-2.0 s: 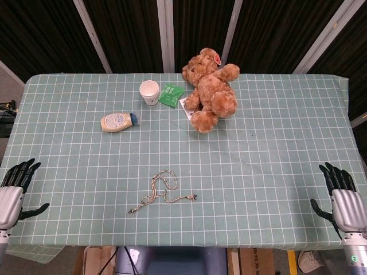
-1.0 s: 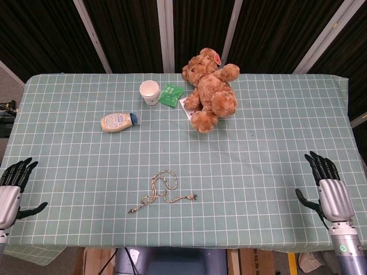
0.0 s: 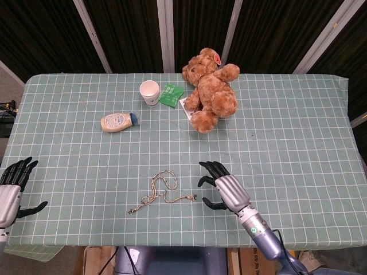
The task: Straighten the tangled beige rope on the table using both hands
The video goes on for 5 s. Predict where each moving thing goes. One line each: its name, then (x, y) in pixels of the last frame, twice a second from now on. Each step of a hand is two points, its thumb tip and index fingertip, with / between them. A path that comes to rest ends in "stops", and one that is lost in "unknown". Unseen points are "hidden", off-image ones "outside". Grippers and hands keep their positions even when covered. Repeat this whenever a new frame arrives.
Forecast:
beige braided rope: (161, 192) (161, 192) (161, 192) (161, 192) (161, 192) (162, 192) (166, 189) (168, 188) (169, 188) stops
left hand: (47, 202)/(38, 161) (48, 202)/(39, 161) (48, 202)/(38, 160) (48, 201)/(38, 160) (49, 201)/(39, 160) (51, 201)/(43, 160) (67, 200)/(66, 166) (95, 201)/(104, 184) (125, 202)/(135, 197) (139, 211)/(148, 207) (144, 213)/(155, 210)
right hand: (203, 198)/(199, 186) (190, 202)/(186, 191) (184, 203)/(181, 194) (182, 202)/(180, 194) (181, 202)/(181, 197) (184, 200)/(184, 197) (195, 192)/(195, 188) (201, 189)/(201, 185) (205, 187)/(205, 184) (208, 185)/(209, 182) (210, 184)/(210, 180)

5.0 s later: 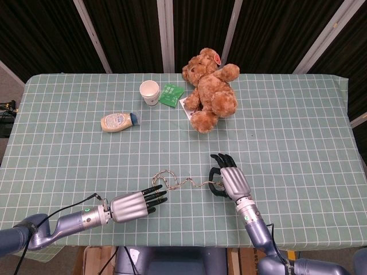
beige braided rope: (172, 187) (172, 187) (173, 186) (174, 187) (175, 184) (179, 175) (181, 167) (182, 168) (184, 173) (187, 178) (187, 180)
left hand: (144, 213)/(155, 210) (144, 211)/(153, 208) (146, 213)/(155, 211) (145, 213)/(152, 211) (142, 206)/(147, 203) (116, 180)/(121, 176) (81, 176)/(83, 171) (67, 178)/(68, 173) (67, 179)/(67, 174) (78, 179)/(79, 175) (78, 182)/(83, 166)
right hand: (210, 184)/(210, 180) (211, 183)/(212, 180) (213, 183)/(213, 180) (213, 183)/(214, 180) (217, 180)/(218, 177) (244, 169)/(245, 166) (268, 167)/(270, 164) (283, 168)/(284, 165) (289, 171)/(290, 168) (287, 175)/(288, 171) (285, 179)/(286, 160)

